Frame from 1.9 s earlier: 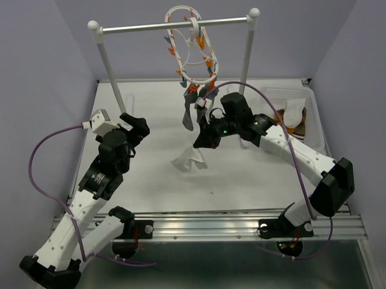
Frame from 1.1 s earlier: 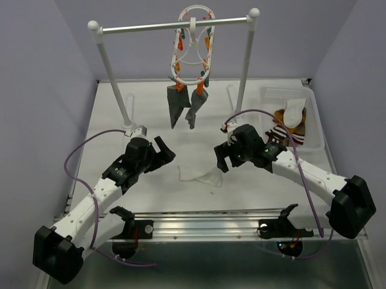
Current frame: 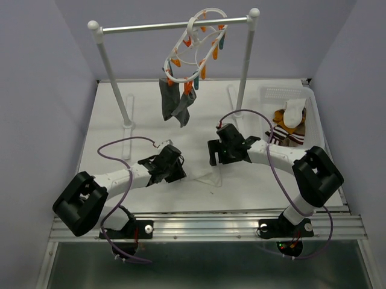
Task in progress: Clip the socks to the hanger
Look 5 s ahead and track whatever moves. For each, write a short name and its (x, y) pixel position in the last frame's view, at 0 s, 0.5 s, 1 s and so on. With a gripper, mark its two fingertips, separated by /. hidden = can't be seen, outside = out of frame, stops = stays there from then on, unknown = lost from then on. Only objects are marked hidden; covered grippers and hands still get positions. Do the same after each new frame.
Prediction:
white sock: (200, 175) (205, 176) (190, 133) (206, 129) (202, 167) (201, 175) stops
grey sock: (169, 98) (173, 102) (175, 102) (176, 103) (178, 105) (179, 105) (183, 106) (183, 105) (185, 106) (187, 107) (189, 107)
grey sock: (184, 107) (189, 108) (192, 107) (195, 109) (198, 109) (200, 107) (203, 107) (203, 107) (205, 106) (206, 106) (208, 105)
robot's left gripper: (180, 177)/(185, 175) (185, 171)/(185, 171) (194, 119)/(194, 119) (219, 97)/(219, 97) (183, 176)/(186, 176) (164, 167)/(178, 160) (181, 171)/(197, 165) (184, 173)/(199, 167) (181, 173)/(196, 166) (179, 169)/(195, 163) (165, 152)/(181, 145)
robot's right gripper: (211, 163)/(226, 160) (222, 162)/(222, 162) (224, 125)/(224, 125) (243, 125)/(243, 125) (242, 131)/(245, 131) (222, 155)/(233, 153) (220, 178)/(229, 177) (219, 175)/(219, 175) (230, 173)/(231, 173) (230, 167)/(249, 161) (227, 145)/(247, 140)

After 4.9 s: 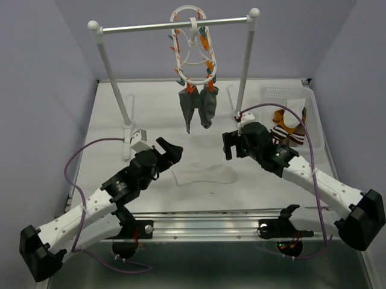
grey sock: (189, 107) (190, 107) (191, 107) (193, 106) (198, 106) (201, 108) (203, 108) (205, 108) (204, 107) (201, 107) (198, 107)
grey sock: (208, 105) (209, 105) (210, 104) (211, 103) (216, 101) (217, 100) (218, 100) (219, 99) (219, 98) (216, 100) (214, 102)
robot's left gripper: (166, 156)/(181, 148) (169, 120)/(189, 114) (125, 98)/(145, 85) (135, 95)/(155, 86) (150, 89)/(169, 84) (164, 84)/(183, 83) (175, 86)/(192, 86) (187, 85)/(204, 87) (181, 83)/(199, 85) (172, 82)/(191, 85) (151, 80)/(172, 79)
robot's right gripper: (225, 148)/(244, 141) (222, 136)/(242, 131) (180, 175)/(190, 158) (161, 136)/(177, 122) (185, 110)/(205, 103) (193, 112)/(214, 104) (188, 134)/(202, 117) (175, 136)/(187, 121) (186, 103)/(205, 94) (191, 103)/(210, 92) (168, 135)/(177, 114)

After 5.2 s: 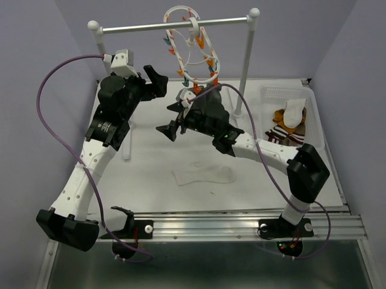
grey sock: (197, 107) (204, 105) (208, 103) (210, 105) (215, 97) (222, 87) (226, 84) (224, 99) (216, 100) (209, 105) (209, 106)
grey sock: (213, 101) (220, 98) (221, 97) (220, 96) (222, 89) (225, 79) (227, 77) (227, 90) (228, 92) (224, 98) (224, 100)
robot's left gripper: (145, 80)/(166, 77) (137, 79)/(158, 75) (147, 81)/(167, 78) (154, 77)/(173, 76) (153, 76)/(173, 75) (150, 74)/(171, 74) (149, 73)/(170, 73) (150, 73)/(170, 73) (151, 75)/(171, 75) stops
robot's right gripper: (156, 127)/(167, 108) (167, 103)/(186, 92) (187, 97)/(209, 88) (202, 87)/(223, 79) (227, 69)/(243, 69) (237, 54)/(254, 56) (232, 66)/(252, 65) (228, 84)/(247, 73) (215, 106)/(226, 91) (215, 103)/(227, 89) (216, 87)/(231, 78)

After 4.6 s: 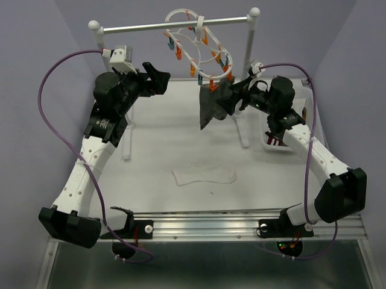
grey sock: (208, 105) (209, 106) (209, 106) (210, 105) (217, 99) (227, 91) (227, 91) (223, 95) (224, 96) stops
grey sock: (223, 99) (224, 100) (224, 100) (225, 99) (226, 90) (227, 79) (224, 81) (224, 82) (222, 83) (221, 84) (224, 86)
robot's left gripper: (149, 74)/(169, 74) (148, 76)/(169, 76) (145, 76)/(166, 76) (136, 77)/(158, 75) (146, 75)/(167, 77) (165, 76)/(183, 83) (168, 71)/(186, 79) (170, 75)/(188, 85) (135, 69)/(158, 73) (145, 67)/(160, 84) (143, 58)/(156, 80)
robot's right gripper: (216, 100)/(228, 87) (217, 87)/(232, 78) (220, 94)/(237, 81) (173, 111)/(184, 92) (183, 95)/(200, 81) (200, 88)/(219, 76) (211, 84)/(231, 74) (212, 86)/(231, 74) (216, 84)/(235, 72) stops

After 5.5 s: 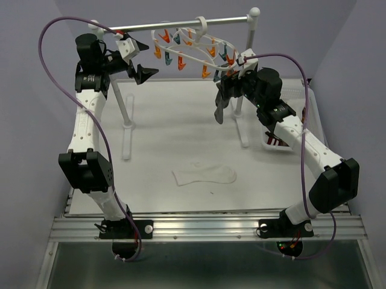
grey sock: (221, 101) (221, 98) (223, 95) (229, 85) (232, 84) stops
grey sock: (224, 87) (224, 85) (226, 83) (229, 76) (230, 75) (230, 75) (230, 75) (230, 75) (230, 75) (228, 75) (226, 73)
robot's left gripper: (149, 47)/(158, 69) (154, 44)/(160, 66) (157, 52)/(162, 71) (156, 61)/(165, 82) (159, 64)/(170, 83) (162, 52)/(172, 70) (166, 52)/(171, 70) (167, 51)/(171, 66) (169, 56)/(170, 59) (168, 60)/(169, 62) (168, 62)/(170, 63)
robot's right gripper: (217, 83)/(236, 72) (217, 83)/(236, 72) (223, 78)/(243, 70) (242, 62)/(247, 61) (245, 61)/(249, 60) (244, 61)/(248, 61) (244, 62)/(248, 61) (244, 62)/(248, 61) (244, 62)/(248, 61) (240, 65)/(249, 62) (225, 87)/(244, 75)

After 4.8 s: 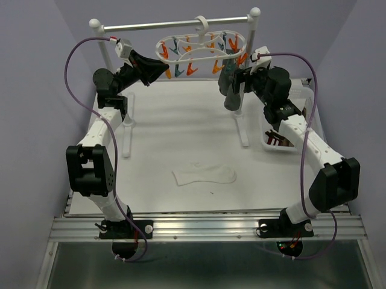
white sock: (204, 175) (204, 175) (204, 175) (204, 175) (204, 174) (199, 169) (182, 143) (178, 122) (175, 113) (179, 105) (178, 104)
grey sock: (233, 89) (232, 86) (233, 87) (231, 87) (230, 87) (230, 87) (230, 82) stops
robot's left gripper: (167, 62)/(168, 64) (169, 63)/(170, 64) (168, 63)/(169, 64) (165, 65)/(166, 65) (165, 66)/(166, 66) (164, 67)/(166, 67) (167, 68)/(169, 68) (170, 69)/(171, 70) (173, 69)/(174, 70) (175, 70)/(176, 71) (177, 70)/(177, 71)
robot's right gripper: (229, 76)/(248, 68) (207, 130)/(221, 113) (188, 177)/(192, 156) (181, 187)/(182, 170) (179, 183)/(180, 173) (177, 163)/(177, 163) (175, 127)/(175, 127) (177, 107)/(177, 107) (176, 97)/(176, 97) (179, 89)/(179, 89) (179, 89)/(179, 89)

